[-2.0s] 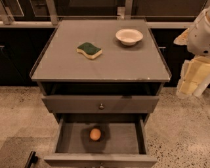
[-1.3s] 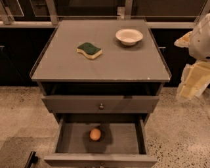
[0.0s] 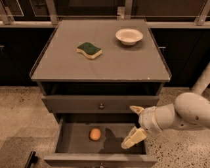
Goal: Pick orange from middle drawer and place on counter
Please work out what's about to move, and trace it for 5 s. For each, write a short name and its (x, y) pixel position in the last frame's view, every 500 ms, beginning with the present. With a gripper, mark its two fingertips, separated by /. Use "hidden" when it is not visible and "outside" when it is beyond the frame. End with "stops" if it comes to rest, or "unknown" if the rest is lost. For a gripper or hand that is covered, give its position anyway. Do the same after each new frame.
white gripper with cream fingers: (130, 107)/(122, 147) (132, 109)/(121, 147) (131, 115)/(115, 151) (128, 119)/(111, 152) (127, 121)/(109, 152) (122, 119)/(105, 148) (116, 117)/(99, 144) (115, 118)/(98, 144) (114, 118)/(95, 143) (109, 117)/(92, 142) (107, 117)/(90, 143)

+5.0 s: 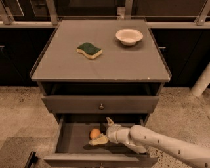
orange: (95, 134) (95, 134) (95, 134) (95, 134) (95, 134) (96, 133) (96, 132) (97, 132) (102, 132) (106, 131) (108, 134)
white gripper with cream fingers: (107, 117)/(90, 143) (108, 119)/(89, 144) (107, 120)/(88, 143) (105, 120)/(86, 142) (104, 120)/(84, 142) (100, 122)/(86, 138) (96, 124)/(88, 134) (96, 125)/(89, 133) (100, 124)/(93, 133) (103, 124)/(97, 133) (105, 126)/(100, 136)

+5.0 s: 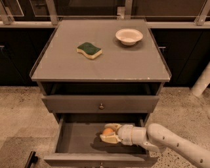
orange: (108, 134) (108, 134) (108, 132) (116, 125) (124, 115) (126, 109) (127, 94) (126, 78) (124, 67) (123, 59) (125, 57)
white gripper with cream fingers: (105, 126)/(100, 136) (104, 127)/(100, 137) (103, 124)/(100, 136) (110, 115)/(106, 130) (117, 104)/(112, 122) (118, 98)/(113, 116) (119, 84)/(115, 101) (119, 69)/(116, 85) (117, 59)/(115, 73) (116, 51)/(114, 65) (119, 49)/(115, 62)

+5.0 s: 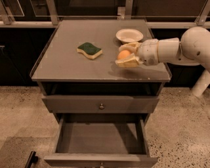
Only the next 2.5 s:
white gripper with cream fingers: (119, 49)/(115, 62) (122, 49)/(116, 61) (123, 49)/(117, 60) (123, 49)/(117, 60) (129, 43)/(116, 67) (135, 38)/(116, 73)

